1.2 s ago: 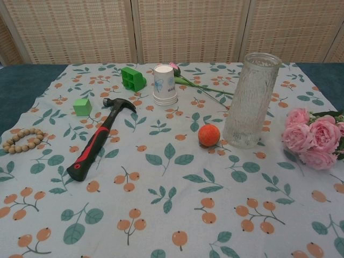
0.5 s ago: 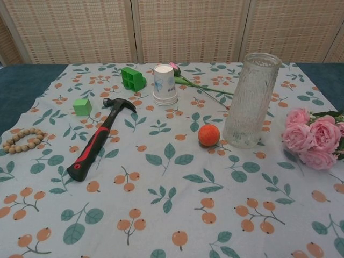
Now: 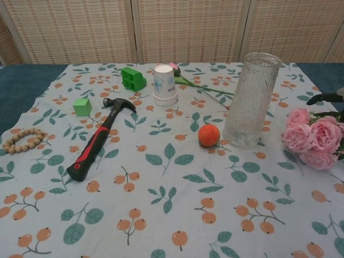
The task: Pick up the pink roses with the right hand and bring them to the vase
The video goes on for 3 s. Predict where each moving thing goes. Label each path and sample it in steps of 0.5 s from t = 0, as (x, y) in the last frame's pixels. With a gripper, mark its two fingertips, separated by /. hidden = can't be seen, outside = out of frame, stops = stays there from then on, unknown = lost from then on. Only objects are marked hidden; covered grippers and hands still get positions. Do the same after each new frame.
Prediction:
pink rose bouquet: (317, 138) (310, 138) (326, 64) (313, 11) (273, 12) (285, 15) (290, 27)
black robot gripper: (307, 104)/(339, 121) (302, 116)/(324, 132) outside outside outside (312, 6)/(326, 21) (290, 27)/(315, 44)

